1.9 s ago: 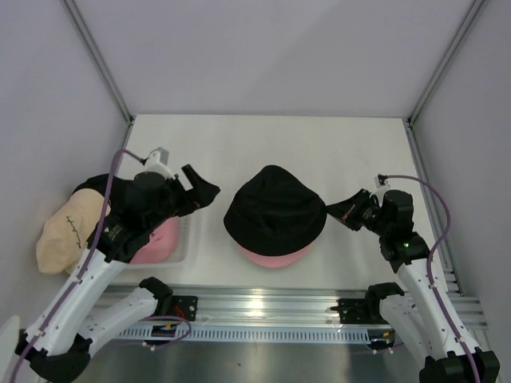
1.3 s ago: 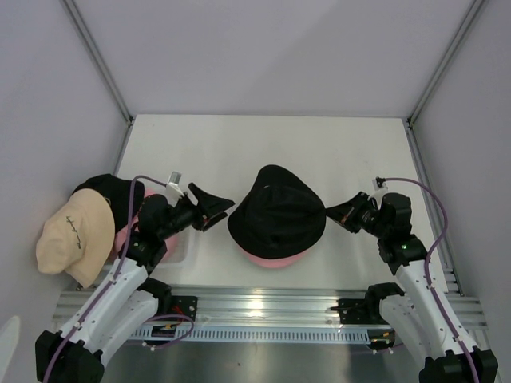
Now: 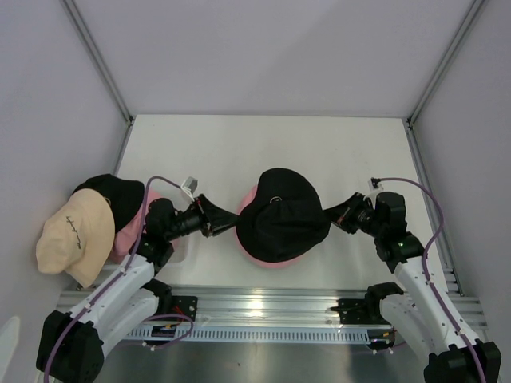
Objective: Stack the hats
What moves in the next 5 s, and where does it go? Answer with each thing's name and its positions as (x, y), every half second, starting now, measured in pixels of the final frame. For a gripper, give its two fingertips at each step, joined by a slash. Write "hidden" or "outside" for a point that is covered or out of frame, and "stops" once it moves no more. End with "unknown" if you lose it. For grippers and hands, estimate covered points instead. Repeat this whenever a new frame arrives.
robot's left gripper: (240, 220)/(241, 217) (234, 214)/(234, 214) (221, 214)/(221, 214) (224, 236)/(224, 236) (220, 202)/(229, 203) (231, 200)/(244, 202) (238, 208)/(244, 204) (246, 207)/(247, 204) (241, 201)/(241, 201) (228, 201)/(228, 201) (234, 215)/(234, 215)
robot's right gripper: (321, 212)/(321, 212) (323, 214)/(323, 214) (324, 208)/(324, 208) (323, 228)/(323, 228) (323, 221)/(323, 221) (323, 218)/(323, 218) (322, 217)/(322, 217) (321, 217)/(321, 217) (321, 211)/(321, 211) (321, 209)/(321, 209) (315, 215)/(315, 215)

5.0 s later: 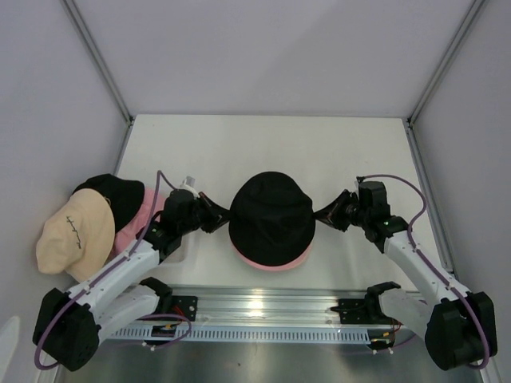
plain black bucket hat: (272, 219) (271, 220) (259, 221) (260, 220) (260, 219) (260, 219) (260, 220) (261, 220) stops
robot's left gripper: (234, 215)/(234, 215) (236, 219)/(236, 219) (221, 237)/(225, 236) (197, 222)/(221, 218) (187, 211)/(213, 207) (189, 203)/(215, 199) (196, 193)/(221, 192) (212, 191)/(237, 193) (201, 224)/(216, 212) (220, 222)/(230, 212) (226, 225)/(233, 216)
robot's right gripper: (315, 215)/(315, 215) (310, 220)/(310, 220) (325, 234)/(325, 234) (313, 188)/(325, 193) (296, 197)/(305, 203) (296, 204)/(302, 208) (300, 214)/(300, 214) (304, 218)/(304, 218) stops

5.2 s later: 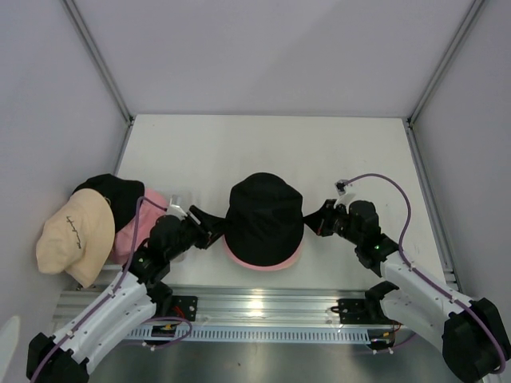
robot's left gripper: (225, 229)/(230, 221) (232, 226)/(233, 225) (228, 224)/(228, 224) (230, 222)/(230, 222) (217, 222)/(231, 222) (184, 190)/(207, 185) (181, 193)/(206, 190) (147, 212)/(175, 198) (115, 222)/(141, 199) (68, 248)/(81, 215) (70, 246)/(84, 220)
robot's right gripper: (303, 218)/(303, 218) (302, 219)/(302, 219) (300, 223)/(300, 223) (296, 225)/(296, 225) (295, 223)/(318, 221) (316, 176)/(346, 178) (272, 195)/(294, 181) (260, 217)/(283, 199) (273, 180)/(303, 166) (299, 164)/(328, 159) (285, 170)/(311, 164)

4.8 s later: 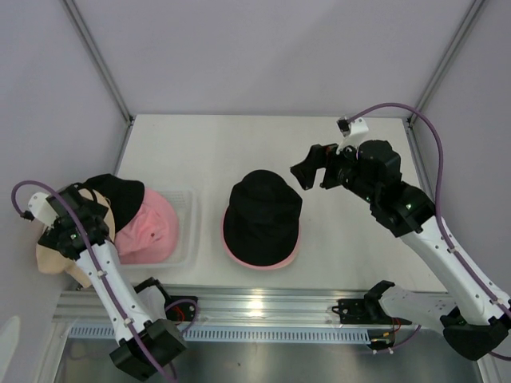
beige bucket hat: (77, 237) (77, 237) (77, 237) (77, 237) (78, 237) (81, 235) (113, 162) (230, 169) (246, 183) (256, 198) (264, 211)
robot's left gripper: (75, 245)/(91, 216) (76, 238)/(81, 227) (76, 231)/(79, 226) (51, 250)/(66, 216) (61, 245)/(76, 226) (69, 233)/(69, 233) (89, 171)/(89, 171) (205, 157)/(205, 157) (232, 149)/(232, 149) (255, 187)/(255, 187) (250, 202)/(255, 207)
robot's right gripper: (292, 168)/(319, 161) (280, 168)/(305, 163) (280, 167)/(304, 163) (276, 166)/(300, 161) (271, 157)/(295, 152) (268, 156)/(293, 151) (270, 147)/(295, 144) (324, 134)/(347, 143) (336, 145)/(359, 156) (331, 153)/(351, 164) (319, 173)/(337, 185)

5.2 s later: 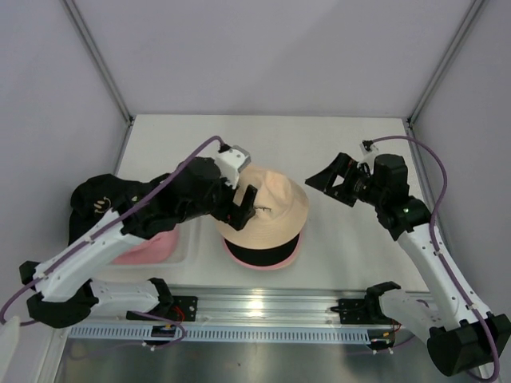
beige bucket hat: (263, 208) (260, 207) (260, 207) (259, 206) (258, 207) (260, 204) (267, 208) (265, 213) (262, 217) (261, 221) (260, 225)
robot's left gripper: (227, 192)/(253, 210) (178, 202)/(201, 189) (205, 209)/(218, 191) (208, 208)/(221, 190) (210, 218)/(216, 200) (221, 203)/(221, 203) (231, 194)/(231, 194) (221, 203)/(221, 203) (222, 216)/(222, 216) (220, 221)/(220, 221) (222, 227)/(222, 227)
robot's right gripper: (307, 180)/(325, 190) (304, 197)/(315, 210) (304, 186)/(307, 199) (302, 195)/(302, 195) (299, 198)/(299, 198) (299, 199)/(299, 199) (308, 206)/(308, 206) (309, 211)/(309, 211) (303, 214)/(303, 214) (294, 219)/(294, 219) (292, 224)/(292, 224)

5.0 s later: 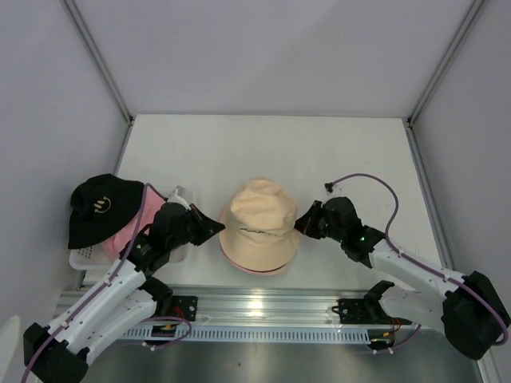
beige bucket hat: (259, 225) (268, 218) stops
robot's left gripper: (223, 227)/(223, 227) (236, 225)/(236, 225) (226, 221)/(226, 221) (208, 229)/(213, 227) (201, 203)/(214, 198) (227, 212)/(235, 209) (231, 210)/(239, 208) (230, 189)/(238, 188) (218, 177)/(229, 176) (212, 199)/(224, 197) (215, 217)/(226, 216)
robot's right gripper: (293, 224)/(293, 224) (307, 214)/(307, 214) (302, 216)/(302, 216) (315, 214)/(323, 216) (319, 197)/(333, 204) (290, 183)/(303, 187) (286, 181)/(299, 184) (287, 189)/(300, 189) (320, 181)/(335, 189) (300, 184)/(311, 186) (292, 179)/(297, 183)

